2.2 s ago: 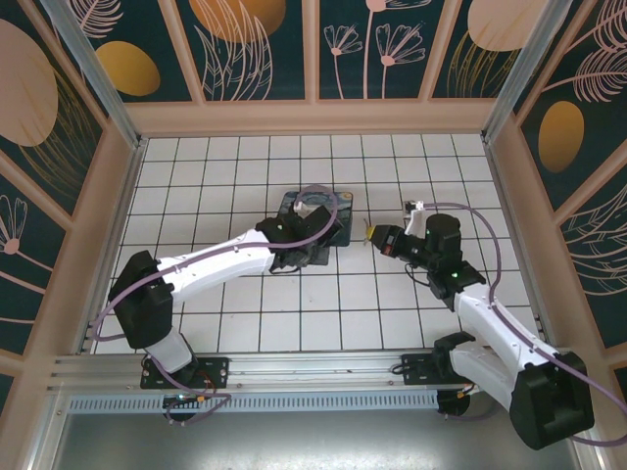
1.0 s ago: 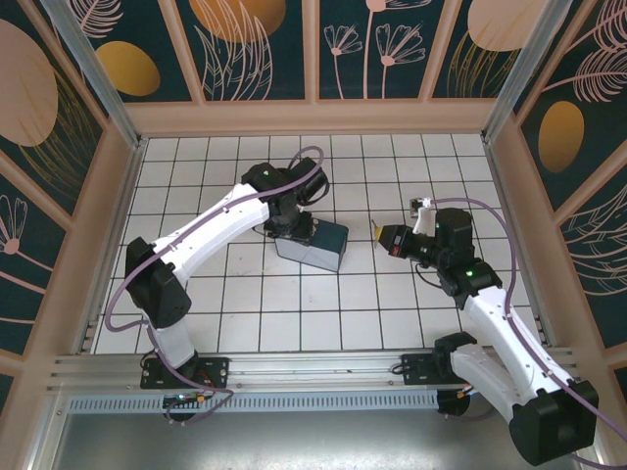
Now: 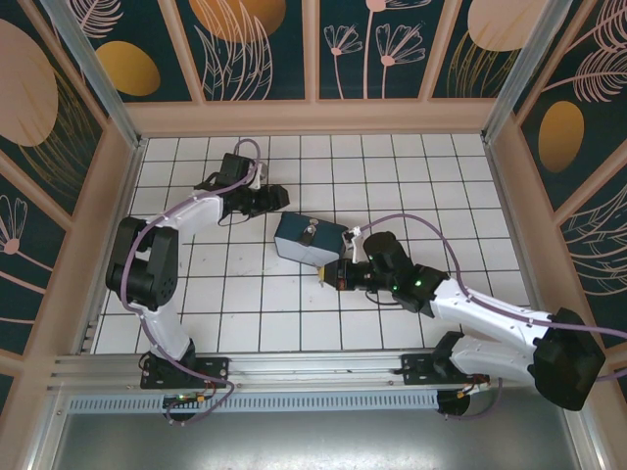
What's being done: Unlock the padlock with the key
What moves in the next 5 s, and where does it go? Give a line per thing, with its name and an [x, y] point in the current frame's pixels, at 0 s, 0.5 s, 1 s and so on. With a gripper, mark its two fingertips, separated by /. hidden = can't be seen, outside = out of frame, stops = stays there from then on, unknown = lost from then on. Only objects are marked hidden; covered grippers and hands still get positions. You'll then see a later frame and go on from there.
dark blue metal box: [311, 242] [311, 249] [317, 258] [323, 266] [324, 260] stops
small padlock: [310, 232] [310, 237] [317, 247] [324, 257] [325, 250] stops
small silver keys on ring: [319, 275] [322, 267] [335, 262] [347, 258] [352, 241] [351, 258] [349, 282] [347, 278] [346, 275] stops
robot's left gripper: [271, 206]/[287, 201] [277, 220]/[289, 217] [288, 242]/[299, 241] [293, 255]/[304, 253] [294, 248]/[308, 245] [298, 219]/[317, 222] [302, 229]/[325, 236] [303, 229]/[326, 238] [306, 229]/[328, 239] [306, 231]/[328, 241] [306, 238]/[326, 247]
robot's right gripper: [321, 273]/[322, 273] [324, 265]/[324, 265] [336, 265]/[336, 265] [347, 251]/[348, 252] [348, 232]/[348, 232] [359, 264]/[359, 264] [350, 279]/[350, 279] [347, 276]/[347, 276] [348, 270]/[348, 270] stops

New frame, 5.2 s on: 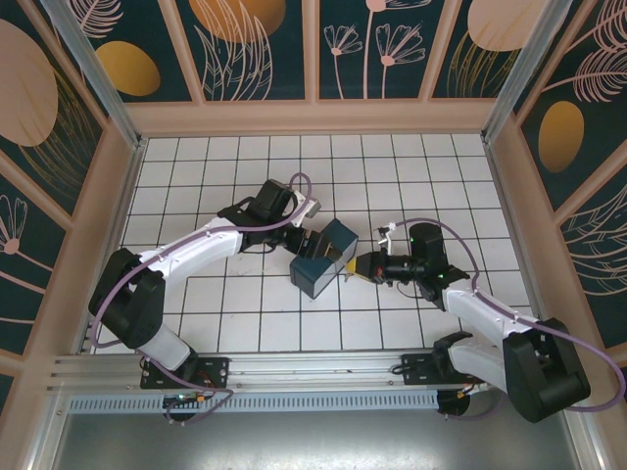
robot's left gripper: [306, 238]/[326, 247] [311, 229]/[332, 240] [311, 233]/[332, 243] [310, 236]/[330, 246] [311, 235]/[331, 245] [311, 235]/[331, 245] [311, 235]/[331, 245] [311, 235]/[331, 245] [310, 235]/[329, 245] [310, 234]/[327, 245] [304, 222]/[321, 233]

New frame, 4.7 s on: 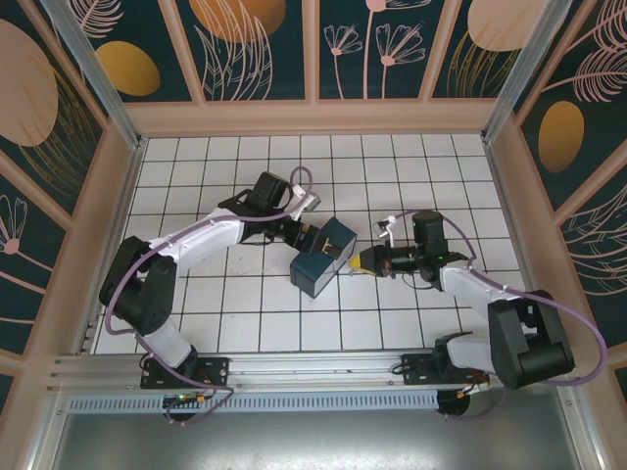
dark blue metal box: [323, 258] [323, 258] [323, 258] [323, 258] [323, 258] [322, 258] [317, 263] [314, 267] stops
robot's left gripper: [308, 232]/[325, 242] [308, 209]/[318, 234] [335, 233]/[329, 259] [340, 241]/[334, 264] [340, 244]/[334, 263] [339, 248]/[336, 259] [334, 254]/[331, 263] [327, 252]/[324, 263] stops

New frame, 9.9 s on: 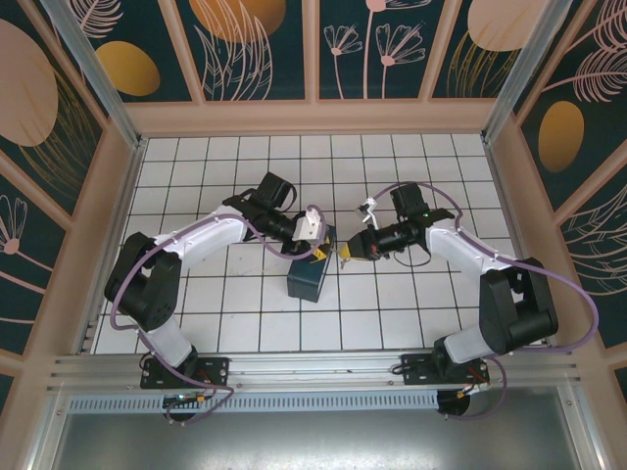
small padlock: [327, 249] [326, 249] [325, 249] [324, 249] [323, 249] [321, 250] [321, 250] [320, 251] [319, 251] [316, 251] [313, 252]
robot's right gripper: [342, 255]/[342, 255] [342, 257]/[342, 257] [341, 255]/[341, 255] [340, 256]/[340, 256] [339, 258]/[339, 258] [338, 259]/[338, 259] [338, 259]/[338, 259] [337, 259]/[337, 259] [334, 258]/[334, 258] [330, 256]/[330, 257] [328, 257]/[328, 257]

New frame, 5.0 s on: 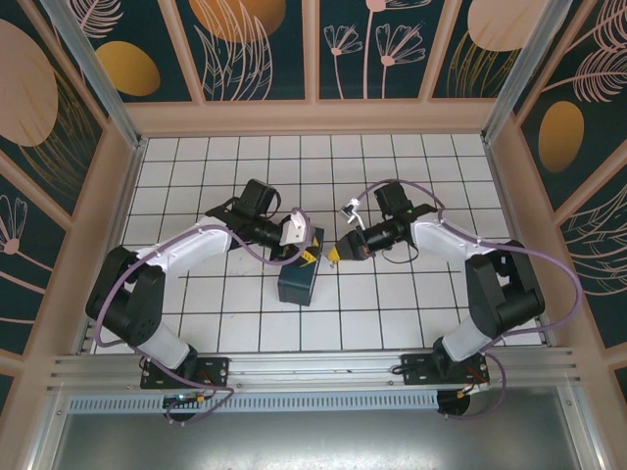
small silver keys on ring: [330, 259] [327, 258] [326, 256] [324, 255] [321, 254] [319, 250] [317, 245] [320, 246] stops
robot's right gripper: [328, 257]/[329, 257] [325, 256]/[325, 256] [324, 254]/[325, 254] [323, 253]/[323, 253] [318, 250]/[318, 250] [314, 245]/[314, 245] [313, 241]/[316, 243] [320, 239]/[322, 240] [325, 241]/[326, 242] [325, 244]/[326, 244] [320, 242]/[320, 242]

